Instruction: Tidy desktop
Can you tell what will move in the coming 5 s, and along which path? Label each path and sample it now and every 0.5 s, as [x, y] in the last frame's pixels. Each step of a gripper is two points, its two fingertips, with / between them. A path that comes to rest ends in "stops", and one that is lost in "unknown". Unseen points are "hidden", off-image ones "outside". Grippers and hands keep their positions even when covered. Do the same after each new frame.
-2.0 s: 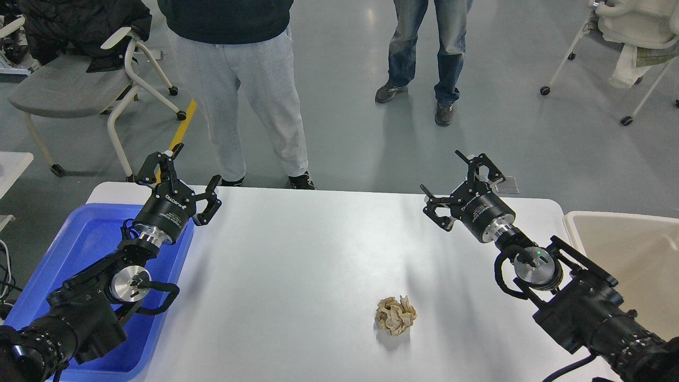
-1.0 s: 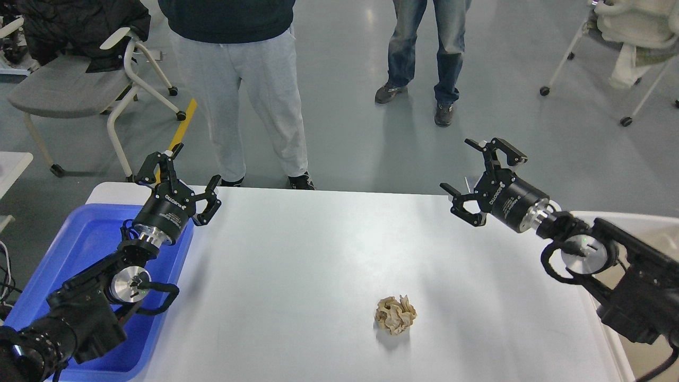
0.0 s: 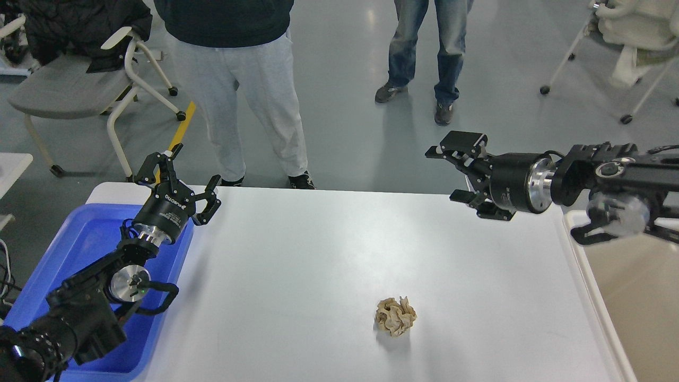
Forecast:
crumpled brown paper ball: [396, 315] [396, 315] [396, 315] [396, 315] [396, 315] [392, 315] [383, 319] [383, 316] [378, 322] [381, 321] [398, 283]
robot's right gripper: [429, 145]/[449, 185] [392, 206]/[427, 232] [387, 264]/[425, 278] [387, 290]/[425, 299] [379, 295]/[417, 303] [370, 296]/[407, 304] [366, 300]/[402, 307] [367, 299]/[393, 304] [376, 305]/[376, 305] [378, 303]/[378, 303] [393, 264]/[393, 264]

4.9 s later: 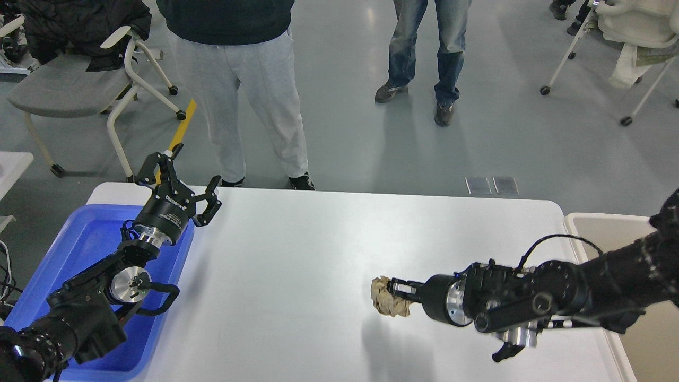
crumpled brown paper ball: [390, 297] [434, 211] [508, 135] [629, 127] hidden [678, 226] [676, 252] [653, 278] hidden hidden hidden
robot's right gripper: [387, 277]/[387, 277] [426, 191]/[426, 191] [490, 118]/[490, 118] [635, 97]/[635, 97] outside outside outside outside outside outside [626, 124]/[595, 163]

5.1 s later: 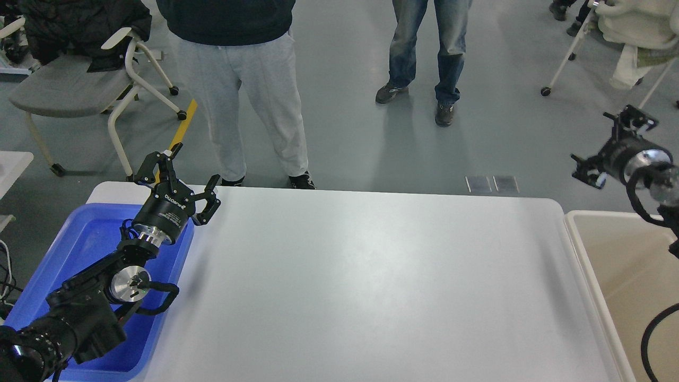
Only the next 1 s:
robot's right gripper: [615, 113]/[583, 152] [505, 71]/[471, 111] [434, 129]/[402, 163]

